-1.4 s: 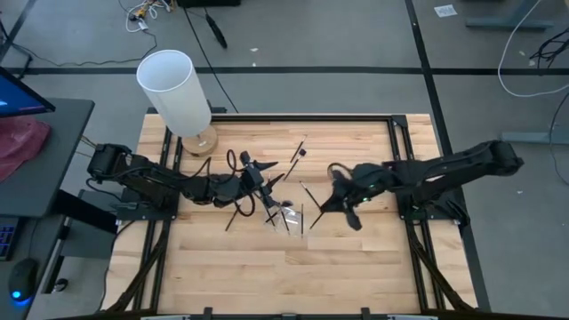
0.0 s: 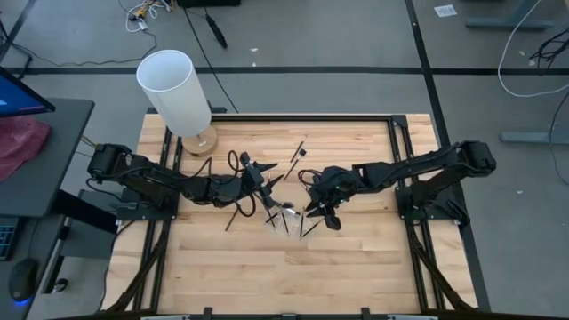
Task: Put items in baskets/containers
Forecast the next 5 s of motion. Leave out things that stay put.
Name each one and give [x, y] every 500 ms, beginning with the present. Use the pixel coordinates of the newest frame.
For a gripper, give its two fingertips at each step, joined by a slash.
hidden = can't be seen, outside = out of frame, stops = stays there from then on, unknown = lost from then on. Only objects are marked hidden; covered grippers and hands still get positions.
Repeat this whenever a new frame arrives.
black brush with silver ferrule: [310, 195] [310, 195] [310, 195] [310, 195] [310, 195] [313, 191] [318, 187] [316, 177] [315, 175] [318, 183] [318, 184]
robot's left gripper: [278, 164]/[284, 175] [278, 165]/[283, 175] [276, 165]/[281, 175] [274, 160]/[281, 169] [275, 160]/[281, 170] [275, 160]/[281, 170] [276, 164]/[282, 174] [278, 166]/[283, 176] [294, 171]/[297, 182] [299, 171]/[301, 184] [314, 179]/[314, 192]
robot's right gripper: [307, 216]/[306, 211] [307, 194]/[306, 186] [320, 167]/[323, 160] [312, 195]/[316, 185] [305, 194]/[308, 187] [311, 189]/[312, 188] [316, 183]/[316, 182] [311, 177]/[312, 176] [310, 174]/[310, 173] [312, 183]/[312, 182] [312, 184]/[312, 184]

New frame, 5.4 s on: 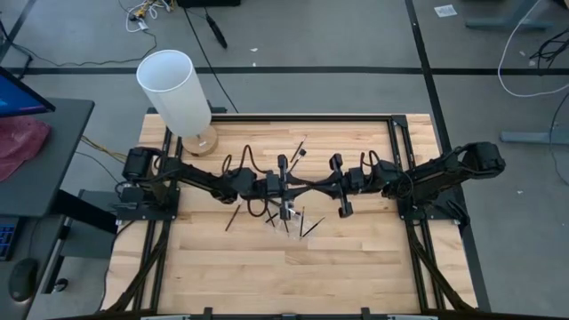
black brush with silver ferrule: [317, 185] [293, 188] [279, 206] [286, 217] [288, 221] [290, 224] stops
robot's left gripper: [314, 186]/[315, 188] [300, 187]/[300, 189] [276, 207]/[276, 208] [289, 214]/[289, 216] [291, 215]/[291, 217] [292, 206]/[292, 214] [286, 200]/[285, 212] [241, 189]/[246, 197] [234, 200]/[240, 206] [236, 200]/[242, 207] [236, 205]/[240, 210]
robot's right gripper: [312, 185]/[312, 185] [312, 176]/[312, 170] [311, 175]/[311, 169] [311, 175]/[311, 169] [311, 175]/[311, 169] [311, 175]/[311, 169] [311, 176]/[311, 170] [311, 175]/[311, 169] [311, 172]/[312, 166] stops

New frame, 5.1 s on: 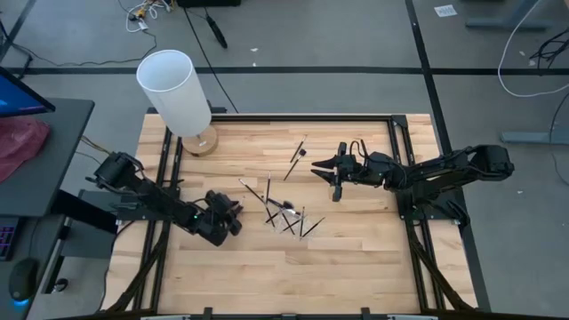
slender dark makeup brush: [234, 216] [233, 214] [232, 213] [237, 203] [250, 183] [267, 174] [287, 180] [290, 179] [301, 177] [287, 197] [276, 210]
robot's left gripper: [235, 205]/[238, 209] [234, 205]/[235, 206] [234, 206]/[235, 207] [238, 203]/[239, 203] [256, 183]/[256, 183] [275, 172]/[275, 172] [293, 178]/[293, 179] [293, 178]/[293, 179] [285, 175]/[288, 184] [246, 159]/[252, 166] [241, 164]/[248, 170]
robot's right gripper: [311, 170]/[312, 164] [311, 170]/[312, 164] [311, 171]/[312, 165] [311, 171]/[312, 165] [311, 171]/[312, 165] [311, 177]/[310, 170] [294, 182]/[293, 173] [293, 177]/[293, 176] [304, 171]/[304, 170] [290, 192]/[290, 191] [272, 205]/[272, 204]

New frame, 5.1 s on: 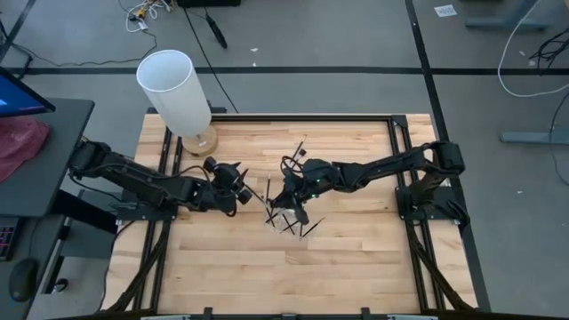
robot's left gripper: [241, 163]/[247, 169] [241, 162]/[248, 168] [241, 162]/[248, 168] [241, 162]/[248, 168] [242, 162]/[248, 168] [247, 168]/[252, 175] [243, 175]/[248, 181] [239, 183]/[248, 187] [237, 182]/[247, 185] [239, 184]/[247, 187] [239, 184]/[239, 185]
robot's right gripper: [271, 206]/[271, 205] [270, 209]/[270, 208] [270, 208]/[269, 204] [279, 178]/[279, 172] [310, 166]/[311, 161] [324, 187]/[327, 181] stops

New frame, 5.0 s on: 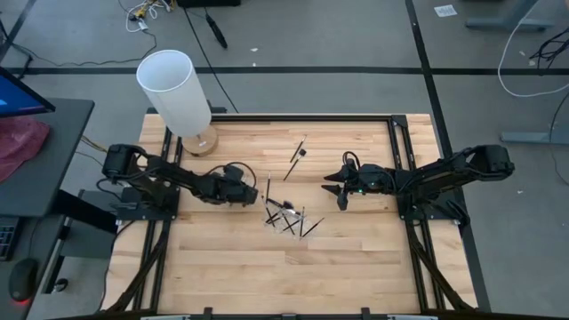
black brush with pale tip: hidden hidden hidden hidden hidden [239, 181] [259, 171] [282, 168] [289, 172] [289, 173] [294, 171]
robot's left gripper: [239, 184]/[239, 185] [241, 184]/[241, 185] [241, 183]/[245, 186] [233, 180]/[241, 184] [231, 182]/[234, 184] [238, 185]/[238, 185] [258, 178]/[259, 179] [290, 164]/[291, 164] [293, 170]/[294, 171] stops
robot's right gripper: [321, 186]/[324, 179] [321, 186]/[324, 178] [321, 186]/[324, 178] [321, 185]/[323, 177] [320, 181]/[323, 173] [320, 184]/[322, 176] [315, 184]/[316, 176] [310, 174]/[311, 166] [296, 173]/[297, 165] [292, 174]/[292, 169] [294, 170]/[294, 170]

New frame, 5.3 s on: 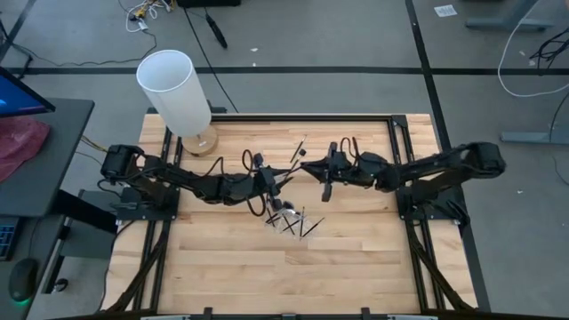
black brush with pale tip: [298, 169] [317, 176] [312, 197] [307, 218] [305, 227] stops
robot's left gripper: [290, 170]/[293, 176] [275, 160]/[281, 167] [273, 180]/[277, 186] [271, 199]/[274, 207] [270, 188]/[274, 195] [268, 172]/[273, 178] [263, 160]/[268, 165] [285, 146]/[289, 149] [297, 141]/[304, 146] [294, 150]/[298, 154] [283, 149]/[287, 154]
robot's right gripper: [300, 166]/[300, 165] [318, 172]/[318, 172] [317, 218]/[317, 217] [304, 219]/[304, 218] [301, 219]/[302, 215] [307, 197]/[310, 187] [315, 165]/[320, 157] [325, 174]/[330, 168] [323, 181]/[327, 174] [322, 182]/[326, 176] [314, 169]/[319, 164]

